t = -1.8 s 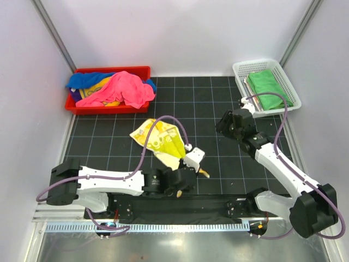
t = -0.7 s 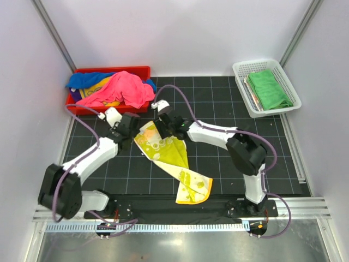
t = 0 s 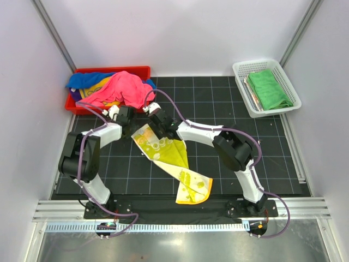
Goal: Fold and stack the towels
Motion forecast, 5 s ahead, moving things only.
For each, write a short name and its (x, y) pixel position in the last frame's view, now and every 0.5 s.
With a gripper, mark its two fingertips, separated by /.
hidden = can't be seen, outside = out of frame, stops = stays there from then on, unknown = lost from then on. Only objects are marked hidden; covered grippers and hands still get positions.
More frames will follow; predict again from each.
yellow crocodile-print towel: (171, 159) (171, 159) (173, 158) (187, 151) (189, 148) (189, 148) (189, 148) (189, 148) (189, 140) (191, 124) (194, 115)
robot's left gripper: (131, 132)/(135, 129) (132, 132)/(134, 129) (130, 124)/(137, 119) (148, 114)/(156, 109) (157, 113)/(166, 110) (161, 115)/(169, 113) (166, 113)/(172, 112) (168, 113)/(168, 113) (166, 102)/(166, 102) (164, 91)/(164, 91) (157, 88)/(157, 88)
robot's right gripper: (160, 133)/(167, 127) (162, 135)/(166, 132) (173, 127)/(173, 126) (204, 111)/(205, 111) (207, 107)/(213, 106) (205, 112)/(212, 112) (205, 112)/(211, 112) (207, 112)/(208, 112) (212, 100)/(213, 100) (221, 89)/(222, 89) (230, 85)/(231, 84)

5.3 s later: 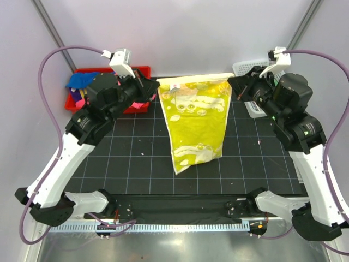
yellow crocodile-print towel: (196, 118) (193, 119) (193, 117) (193, 114) (194, 120) (195, 132) (195, 135) (196, 137) stops
robot's left gripper: (158, 82)/(158, 82) (164, 78)/(164, 78) (171, 81)/(171, 81) (170, 71)/(170, 71) (170, 88)/(170, 88) (170, 107)/(170, 107) (170, 125)/(170, 125) (172, 127)/(172, 127) (172, 127)/(172, 127) (173, 134)/(173, 134) (172, 141)/(172, 141)
robot's right gripper: (230, 79)/(231, 79) (220, 75)/(221, 75) (215, 81)/(216, 81) (214, 74)/(215, 74) (216, 84)/(217, 84) (219, 109)/(220, 109) (219, 125)/(219, 125) (222, 131)/(222, 131) (222, 133)/(223, 134) (221, 140)/(222, 140) (220, 143)/(224, 145)

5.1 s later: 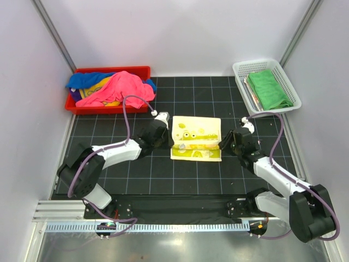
yellow crocodile-print towel: (196, 139) (196, 139) (196, 139) (196, 139) (196, 138) (196, 137) (195, 135) (195, 134) (195, 134) (195, 133) (193, 130)
robot's left gripper: (170, 142)/(173, 142) (167, 142)/(174, 143) (171, 123)/(179, 124) (170, 118)/(178, 118) (168, 119)/(176, 120) (171, 116)/(176, 116) (172, 113)/(173, 113) (172, 112)/(172, 112) (171, 112)/(174, 112) (173, 112)/(173, 112) (173, 103)/(173, 103)
robot's right gripper: (220, 144)/(225, 146) (222, 144)/(227, 146) (218, 130)/(224, 132) (215, 120)/(221, 122) (217, 120)/(223, 121) (218, 118)/(220, 119) (218, 116)/(219, 116) (217, 115)/(219, 115) (217, 114)/(220, 115) (217, 113)/(217, 113) (216, 107)/(216, 108)

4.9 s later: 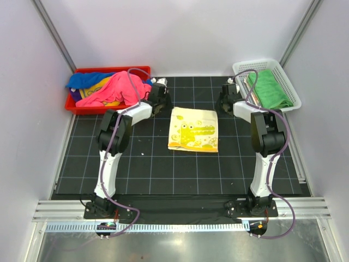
robot's left gripper: (173, 107)/(173, 107) (172, 98)/(172, 98) (168, 112)/(168, 112) (168, 110)/(168, 110) (166, 113)/(166, 113) (164, 126)/(164, 126) (164, 126)/(164, 126) (163, 132)/(164, 132) (160, 128)/(164, 127) (168, 131)/(169, 131) (167, 136)/(169, 135)
robot's right gripper: (216, 110)/(216, 110) (217, 105)/(217, 105) (215, 117)/(215, 117) (216, 109)/(217, 109) (217, 114)/(218, 114) (214, 129)/(214, 129) (215, 131)/(215, 131) (213, 137)/(215, 138) (215, 137)/(218, 138) (209, 144)/(212, 145) (212, 144)/(215, 145)

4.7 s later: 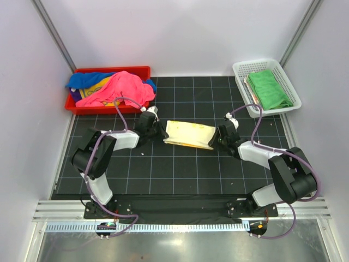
yellow crocodile-print towel: (189, 135) (189, 134) (189, 134) (194, 137) (219, 150) (227, 154) (227, 154) (227, 154) (227, 155) (231, 155) (244, 155)
robot's left gripper: (167, 136)/(168, 136) (166, 132)/(169, 131) (159, 125)/(163, 124) (171, 129)/(174, 128) (200, 137)/(204, 137) (186, 131)/(190, 130) (176, 127)/(181, 126) (171, 127)/(176, 126) (169, 129)/(174, 128) stops
robot's right gripper: (210, 143)/(213, 145) (215, 140)/(219, 142) (219, 129)/(224, 131) (222, 130)/(227, 131) (223, 132)/(229, 133) (219, 138)/(225, 140) (207, 140)/(216, 142) (204, 139)/(215, 142) (206, 146)/(216, 149) (210, 146)/(213, 147) (228, 144)/(230, 145)

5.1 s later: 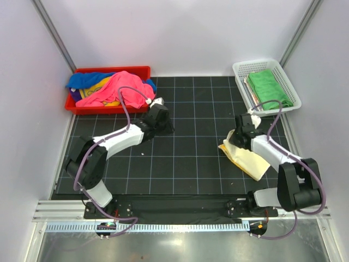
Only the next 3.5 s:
yellow crocodile-print towel: (246, 155) (263, 152) (272, 132) (281, 105) (275, 92) (269, 87) stops
robot's left gripper: (169, 130)/(174, 129) (177, 140)/(181, 140) (183, 145)/(187, 145) stops
robot's right gripper: (233, 142)/(234, 143) (258, 138)/(259, 140) (274, 115)/(275, 117) (284, 91)/(285, 93) (280, 71)/(281, 73) (266, 76)/(267, 77) (263, 68)/(267, 79) (255, 63)/(260, 74)

